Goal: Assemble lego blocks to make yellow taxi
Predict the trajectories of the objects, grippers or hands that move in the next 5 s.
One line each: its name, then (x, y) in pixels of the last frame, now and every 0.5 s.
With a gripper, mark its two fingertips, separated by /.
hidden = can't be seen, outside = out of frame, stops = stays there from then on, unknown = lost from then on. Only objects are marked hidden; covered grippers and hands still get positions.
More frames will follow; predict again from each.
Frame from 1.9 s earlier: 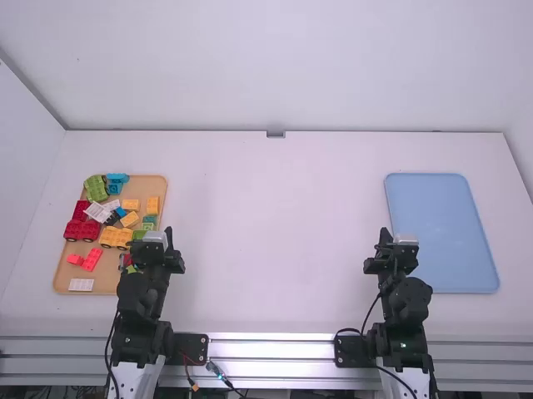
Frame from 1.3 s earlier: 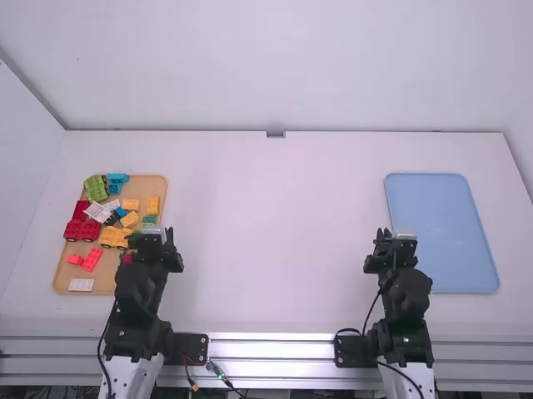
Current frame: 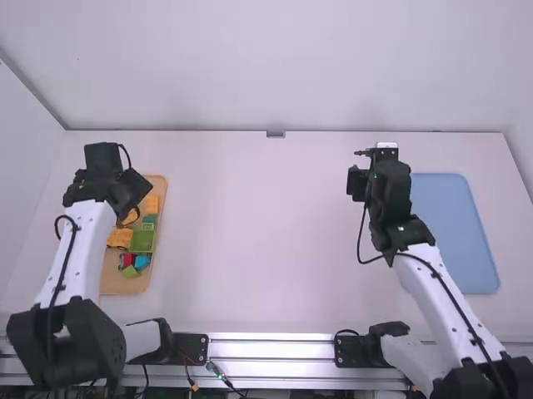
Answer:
robot's left gripper: (126, 204)/(143, 186) (100, 224)/(117, 193) (104, 244)/(119, 214) (109, 248)/(123, 220) (112, 249)/(125, 224) (114, 253)/(127, 229) (115, 257)/(128, 233) (119, 250)/(135, 228) (117, 255)/(129, 233) (115, 252)/(125, 234) (115, 251)/(125, 234)
robot's right gripper: (355, 168)/(387, 167) (341, 151)/(379, 150) stops

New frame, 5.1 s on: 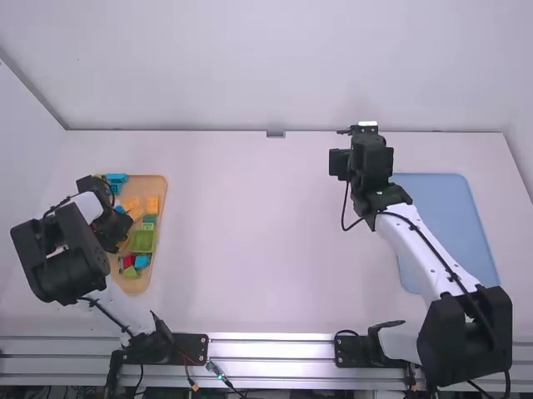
yellow wheeled car base: (113, 237) hidden hidden hidden (275, 239) (274, 245) (274, 241) (275, 236) stops
robot's left gripper: (114, 251)/(124, 234) (112, 221)/(127, 206) (188, 201)/(207, 207) (239, 208)/(246, 226) (265, 230)/(267, 248) (263, 230)/(267, 260) (263, 216)/(269, 246) (236, 186)/(251, 214) (126, 173)/(162, 175) (91, 184)/(128, 186) (116, 190)/(140, 203)

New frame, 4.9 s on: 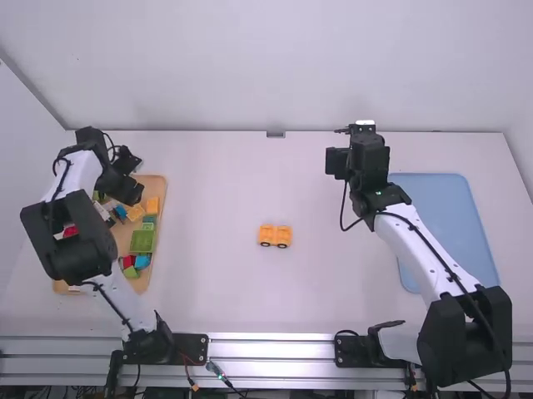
robot's left gripper: (112, 187)/(138, 199) (126, 200)/(141, 210) (129, 210)/(141, 217) (131, 213)/(143, 220) (133, 216)/(144, 223) (132, 215)/(145, 224) (133, 217)/(144, 224) (137, 215)/(144, 220) (134, 216)/(145, 221) (134, 218)/(142, 221) (132, 220)/(139, 223)

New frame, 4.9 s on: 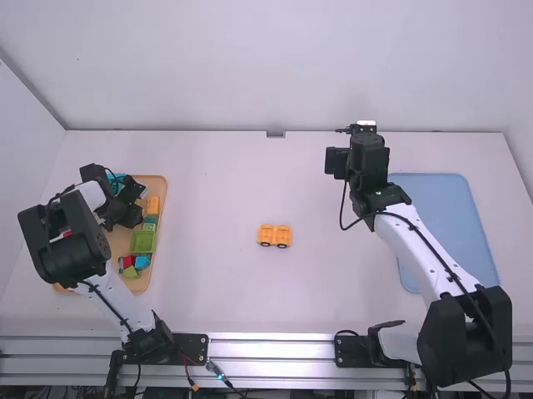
small yellow brick: hidden hidden (148, 190) (187, 182) (233, 176) (250, 176) (256, 177) (259, 177) (260, 177) (259, 178) (276, 187)
robot's left gripper: (133, 218)/(140, 221) (132, 215)/(140, 217) (141, 193)/(147, 198) (187, 183)/(190, 190) (240, 175)/(242, 184) (251, 175)/(251, 184) (261, 178)/(261, 188) (263, 178)/(263, 187) (263, 178)/(263, 187) (263, 176)/(263, 189) (258, 170)/(260, 202)
robot's right gripper: (332, 149)/(370, 148) (323, 148)/(360, 145) (301, 146)/(334, 137) (273, 160)/(295, 144) (261, 180)/(273, 155) (268, 189)/(269, 159) (260, 193)/(258, 169) (259, 184)/(259, 172) (257, 187)/(256, 173) (256, 184)/(256, 173) (264, 178)/(268, 171)

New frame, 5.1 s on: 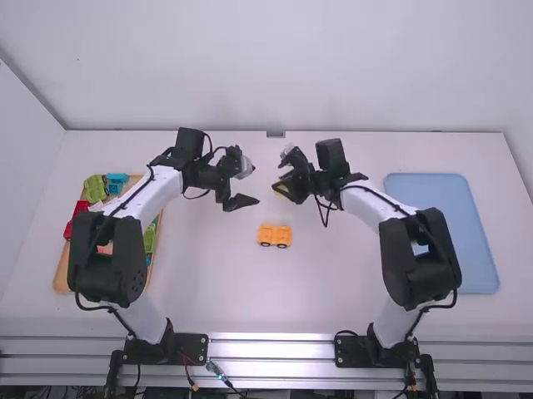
small yellow brick: (281, 189) hidden hidden hidden hidden hidden (314, 240) stops
robot's left gripper: (255, 169)/(258, 201) (245, 166)/(252, 197) (245, 166)/(252, 197) (245, 166)/(252, 197) (245, 168)/(251, 199) (245, 168)/(252, 199) (245, 168)/(252, 199) (245, 167)/(252, 198) (249, 178)/(251, 210) (260, 189)/(259, 222) (262, 194)/(261, 227)
robot's right gripper: (273, 187)/(279, 181) (300, 217)/(303, 209) (307, 240)/(308, 230) (306, 243)/(307, 233) (307, 242)/(308, 233) (305, 252)/(309, 223) (295, 236)/(298, 206) (308, 216)/(312, 185) (304, 221)/(306, 190) (304, 239)/(307, 209) (311, 249)/(314, 220)

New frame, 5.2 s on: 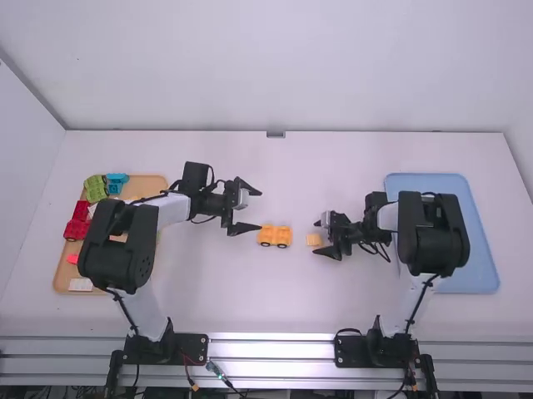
small yellow brick: (314, 240) (314, 240) (314, 238) (314, 236) (313, 237) (306, 234) (295, 227) (291, 224) (291, 226) (288, 227) (286, 227)
robot's left gripper: (262, 194)/(262, 227) (264, 200)/(263, 231) (270, 203)/(268, 235) (269, 202)/(268, 234) (269, 204)/(267, 236) (271, 217)/(269, 246) (275, 220)/(273, 249) (277, 227)/(276, 245) (277, 223)/(277, 241) (277, 225)/(277, 243) (277, 228)/(276, 245)
robot's right gripper: (313, 251)/(314, 225) (313, 246)/(313, 228) (309, 244)/(309, 231) (312, 243)/(312, 229) (311, 241)/(312, 232) (308, 234)/(309, 224) (294, 234)/(295, 224) (290, 229)/(291, 219) (290, 233)/(291, 223) (284, 236)/(285, 226) (283, 236)/(283, 226)

